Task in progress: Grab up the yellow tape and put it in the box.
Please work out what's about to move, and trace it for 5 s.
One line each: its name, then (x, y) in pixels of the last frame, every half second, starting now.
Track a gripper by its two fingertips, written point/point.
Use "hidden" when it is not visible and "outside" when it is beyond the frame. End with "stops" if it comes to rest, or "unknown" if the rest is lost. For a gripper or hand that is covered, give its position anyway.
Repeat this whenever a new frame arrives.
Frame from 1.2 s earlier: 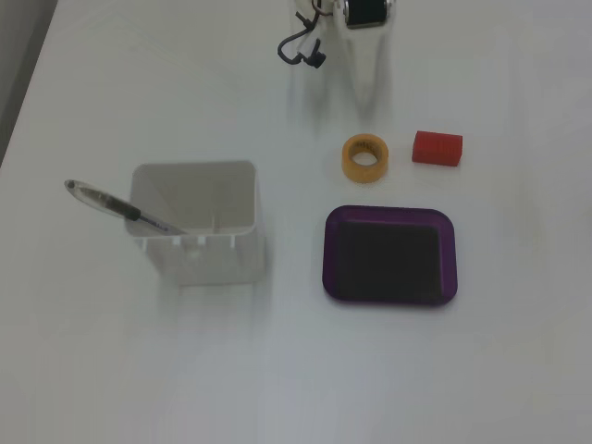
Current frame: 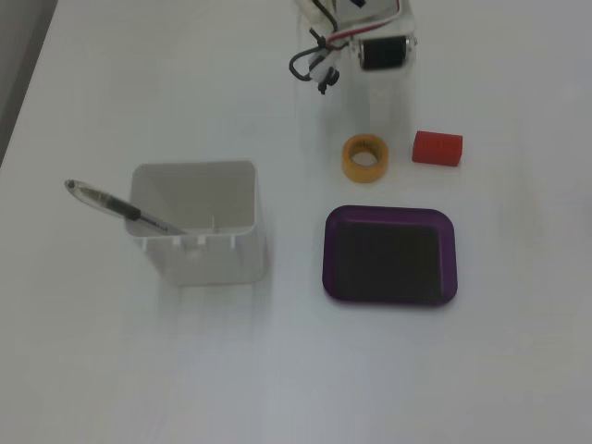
yellow tape roll: (365, 158) (345, 147) (317, 145) (301, 163) (291, 166) (281, 166) (276, 170) (271, 173) stops
gripper: (378, 112)/(382, 126) (379, 133)/(384, 156) (381, 121)/(388, 143) (335, 117)/(338, 138) (306, 128)/(309, 147) (303, 149)/(307, 166) (303, 144)/(306, 157) (278, 131)/(278, 144) (276, 129)/(275, 142) (279, 138)/(279, 152) (273, 130)/(273, 143)

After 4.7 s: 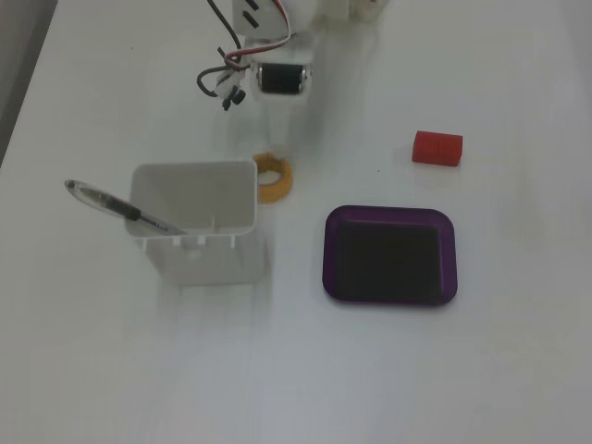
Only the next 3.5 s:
yellow tape roll: (270, 178) (272, 175) (276, 163) (379, 132) (371, 213) (366, 236) (363, 244) (360, 251)
gripper: (276, 133)/(277, 147) (275, 136)/(275, 149) (280, 144)/(280, 146) (372, 127)/(373, 127) (367, 208)/(368, 209) (365, 216)/(368, 225) (374, 124)/(380, 134) (359, 29)/(364, 37)

